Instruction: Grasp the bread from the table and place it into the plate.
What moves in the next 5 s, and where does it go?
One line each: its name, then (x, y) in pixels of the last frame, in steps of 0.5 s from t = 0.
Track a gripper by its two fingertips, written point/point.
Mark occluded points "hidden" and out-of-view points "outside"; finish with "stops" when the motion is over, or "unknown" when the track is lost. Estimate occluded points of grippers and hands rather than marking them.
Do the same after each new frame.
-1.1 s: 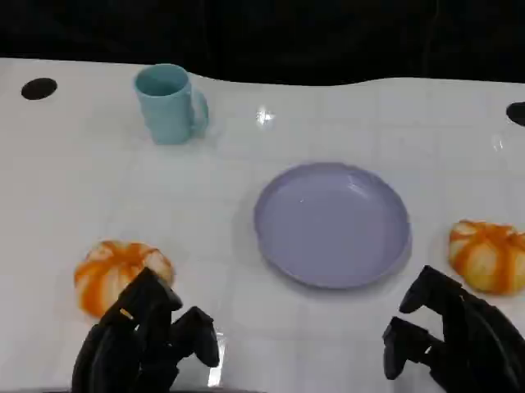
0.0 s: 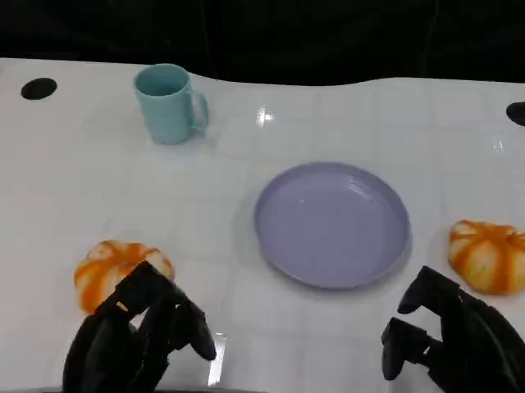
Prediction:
orange-striped bread bun: (124, 279) (124, 279) (124, 279) (124, 279) (124, 279) (124, 279) (124, 279) (126, 275) (126, 266) (136, 231) (162, 190)
left gripper: (211, 357)/(187, 304) (197, 353)/(185, 279) (182, 348)/(182, 254) (168, 344)/(180, 229) (141, 325)/(147, 232) (130, 312)/(147, 242) (126, 304)/(147, 250) (129, 296)/(151, 245) (131, 291)/(146, 244) (142, 259)/(157, 216) (172, 219)/(184, 175)

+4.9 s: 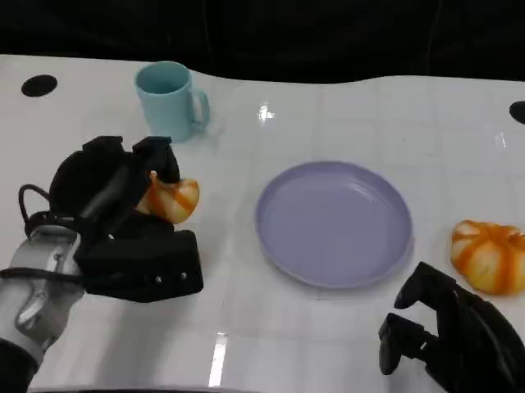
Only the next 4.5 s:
orange-striped bread bun: (151, 197) (208, 163) (274, 176) (307, 195) (319, 225) (326, 238) stops
left gripper: (160, 225)/(172, 182) (218, 196)/(229, 148) (280, 207)/(296, 160) (304, 223)/(329, 171) (305, 248)/(340, 162) (304, 246)/(342, 144) (295, 230)/(310, 158) (268, 250)/(262, 202) (244, 303)/(225, 252) (221, 356)/(187, 302)

